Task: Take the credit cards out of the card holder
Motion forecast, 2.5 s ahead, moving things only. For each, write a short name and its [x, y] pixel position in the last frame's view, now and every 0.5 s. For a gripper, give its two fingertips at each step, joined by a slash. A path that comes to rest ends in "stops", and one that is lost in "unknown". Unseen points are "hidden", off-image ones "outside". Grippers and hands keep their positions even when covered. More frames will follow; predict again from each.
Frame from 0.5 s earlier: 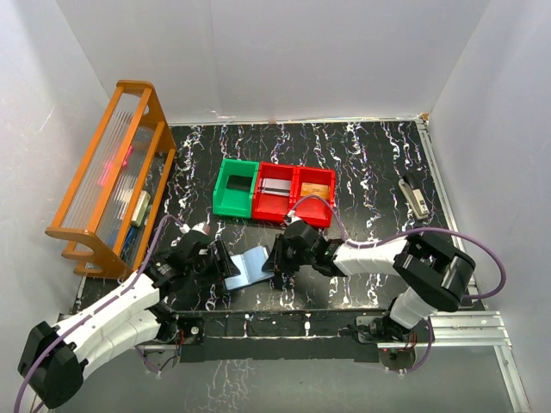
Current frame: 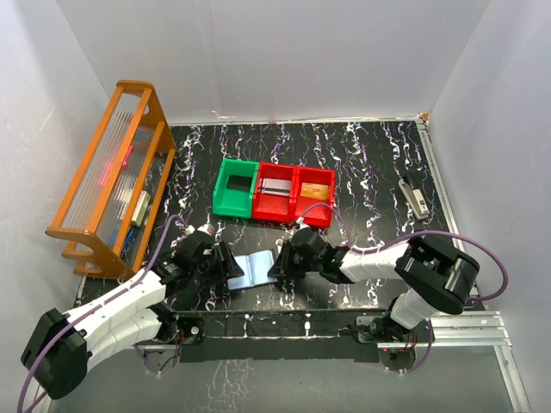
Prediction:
left gripper: [243, 274]/[230, 280] [248, 275]/[236, 284] [252, 274]/[242, 281] [246, 275]/[237, 281] [242, 254]/[228, 261] [223, 227]/[213, 229]
right gripper: [269, 274]/[278, 277] [266, 275]/[277, 278] [265, 275]/[277, 278] [269, 268]/[283, 271] [280, 245]/[292, 255] [319, 212]/[334, 219]

